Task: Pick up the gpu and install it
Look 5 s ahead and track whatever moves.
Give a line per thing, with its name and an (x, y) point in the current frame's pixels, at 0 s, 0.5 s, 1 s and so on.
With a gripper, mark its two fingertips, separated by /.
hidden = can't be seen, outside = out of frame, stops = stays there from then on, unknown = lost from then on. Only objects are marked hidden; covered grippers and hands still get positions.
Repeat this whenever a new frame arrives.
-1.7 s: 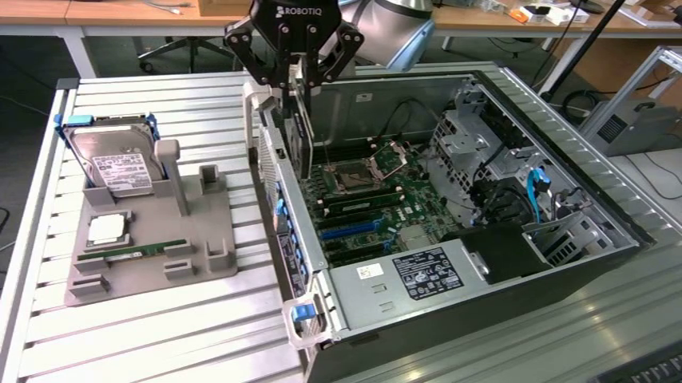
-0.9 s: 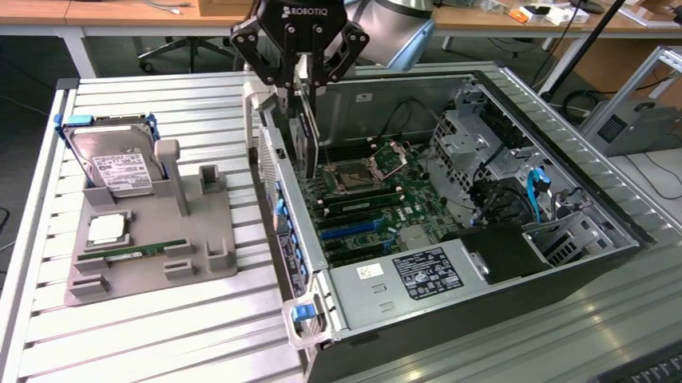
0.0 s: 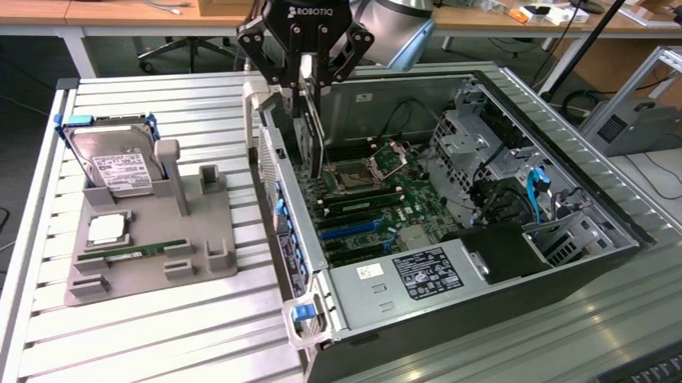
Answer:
graphics card with metal bracket: (311, 133) (315, 133) (318, 133) (321, 133) (325, 133) (330, 133) (335, 133) (336, 137) (337, 141) (337, 145) (338, 150)
gripper: (311, 110)/(296, 111) (313, 110)/(299, 111) (316, 110)/(302, 111) (320, 110)/(305, 111) (326, 109)/(312, 110) (332, 109)/(318, 110) (336, 109)/(322, 110) (338, 112)/(324, 113) (339, 116)/(325, 117) (339, 120)/(325, 121) (339, 124)/(325, 125)

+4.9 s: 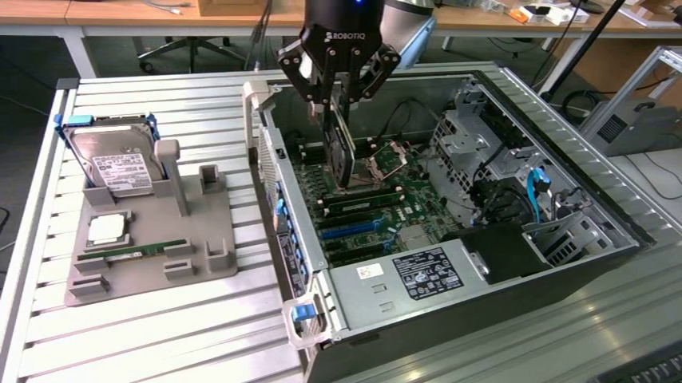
graphics card with metal bracket: (338, 149) (337, 152) (337, 155) (337, 158) (337, 160) (338, 162) (341, 165) (347, 166) (353, 166) (362, 166) (371, 168)
gripper: (339, 124)/(325, 125) (338, 127)/(325, 128) (338, 131)/(325, 132) (338, 135)/(325, 136) (338, 138)/(326, 139) (339, 141)/(326, 142) (341, 145)/(328, 146) (348, 145)/(335, 146) (354, 145)/(342, 147) (363, 148)/(351, 149) (371, 150)/(359, 151)

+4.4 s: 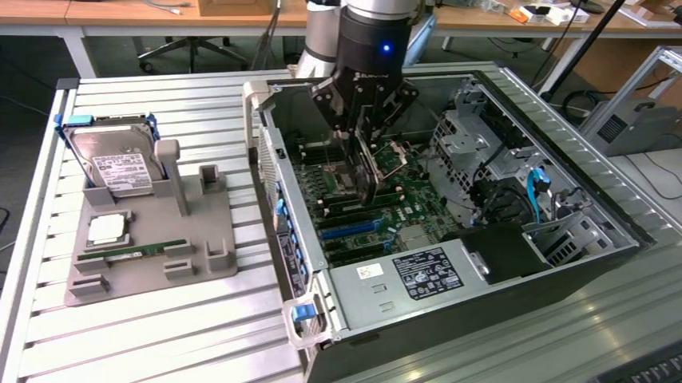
graphics card with metal bracket: (360, 166) (369, 167) (375, 168) (378, 168) (380, 168) (383, 168) stops
gripper: (361, 147)/(349, 148) (369, 150)/(358, 151) (377, 151)/(365, 152) (382, 151)/(371, 152) stops

